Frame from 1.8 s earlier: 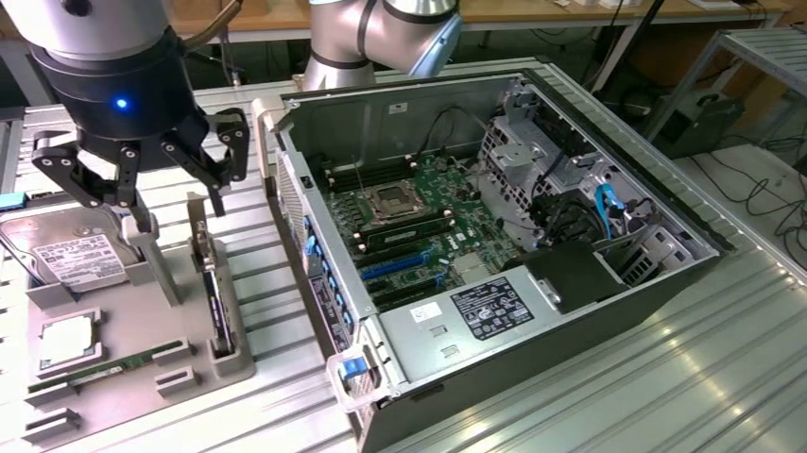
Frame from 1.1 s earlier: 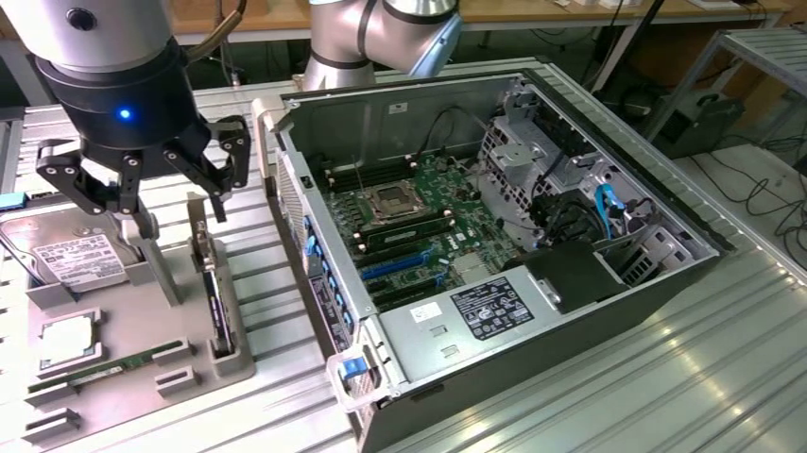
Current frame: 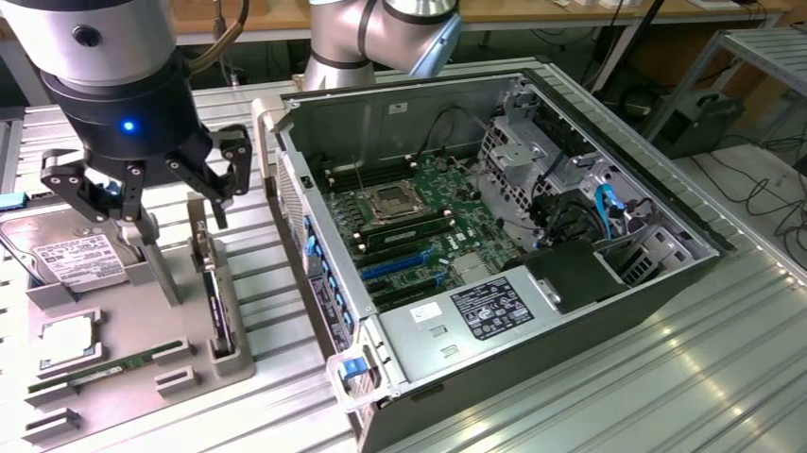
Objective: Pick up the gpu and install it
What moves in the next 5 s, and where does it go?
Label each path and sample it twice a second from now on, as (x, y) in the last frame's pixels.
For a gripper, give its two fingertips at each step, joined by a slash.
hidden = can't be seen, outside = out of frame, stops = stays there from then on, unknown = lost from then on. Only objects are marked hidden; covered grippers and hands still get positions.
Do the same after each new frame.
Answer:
gripper: (220, 224)/(156, 238) (221, 227)/(156, 241) (221, 228)/(157, 242) (221, 231)/(158, 246) (223, 237)/(160, 251) (224, 243)/(161, 257) (225, 246)/(163, 261) stops

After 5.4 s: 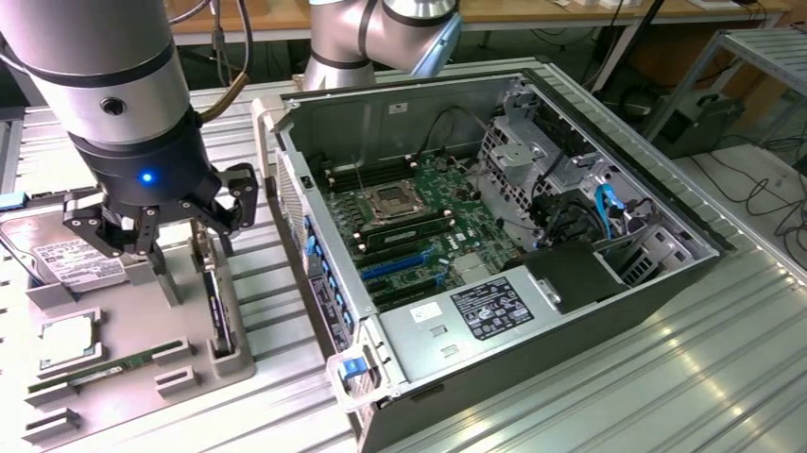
gripper: (227, 252)/(166, 267) (227, 254)/(166, 269) (227, 255)/(167, 270) (228, 256)/(167, 271) (228, 258)/(168, 273) (228, 262)/(168, 277) (228, 265)/(168, 280) (229, 268)/(171, 283) (230, 271)/(172, 286) (230, 274)/(173, 288) (236, 292)/(183, 306)

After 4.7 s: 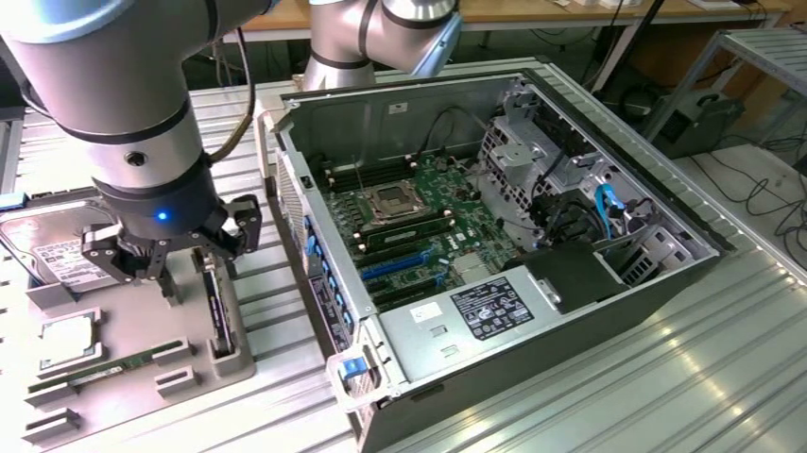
graphics card: (213, 288) (212, 288) (211, 288) (210, 288) (209, 287) (208, 284) (207, 282) (206, 279) (204, 276) (202, 271) (200, 267)
gripper: (232, 279)/(176, 294) (229, 299)/(198, 308) (222, 301)/(206, 305) (220, 295)/(203, 299) (219, 292)/(202, 297) (218, 289)/(201, 294) (217, 287)/(200, 292) (216, 284)/(199, 289) (215, 280)/(197, 285) (213, 275)/(195, 280) (211, 270)/(193, 275)

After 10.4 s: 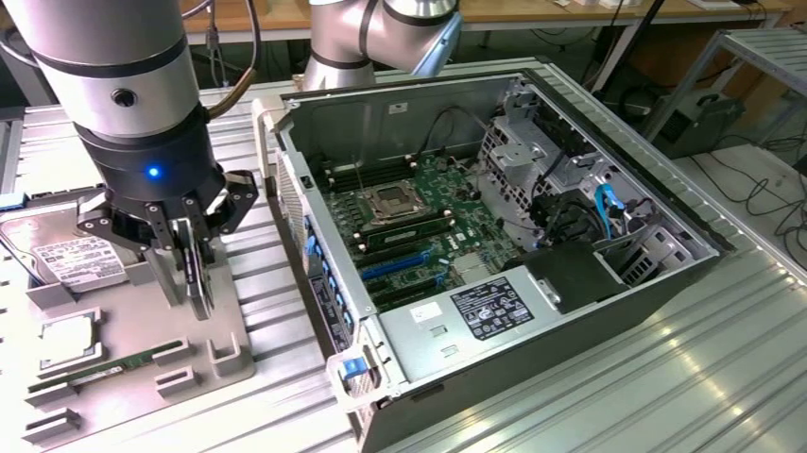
graphics card: (194, 254) (194, 253) (193, 252) (192, 251) (192, 249) (191, 248) (190, 246) (190, 244) stops
gripper: (207, 258)/(187, 263) (207, 257)/(187, 262) (206, 256)/(187, 261) (206, 255)/(186, 260) (205, 253)/(185, 258) (204, 251)/(184, 256) (204, 249)/(183, 253) (203, 247)/(182, 251) (202, 244)/(181, 249) stops

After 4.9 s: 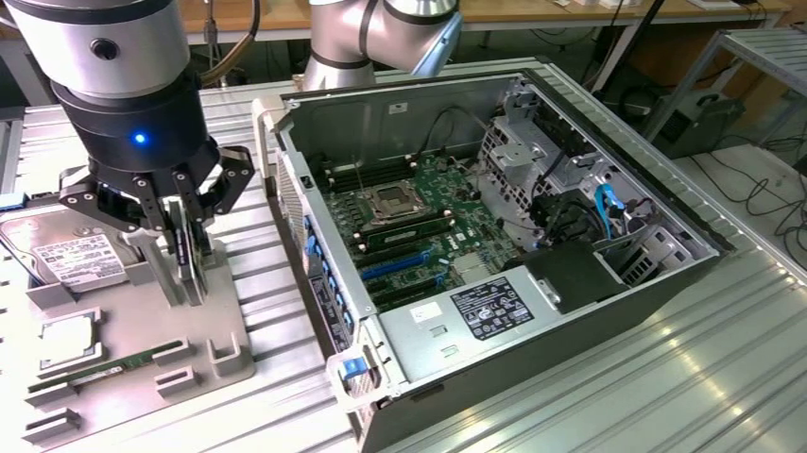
graphics card: (188, 239) (187, 237) (186, 235) (185, 233) (185, 232) (184, 231) (184, 229) (183, 228) stops
gripper: (200, 241)/(180, 246) (200, 239)/(179, 244) (199, 238)/(178, 242) (198, 236)/(177, 241) (198, 234)/(177, 239) (197, 233)/(176, 237) (197, 231)/(175, 236) (196, 230)/(175, 234) stops

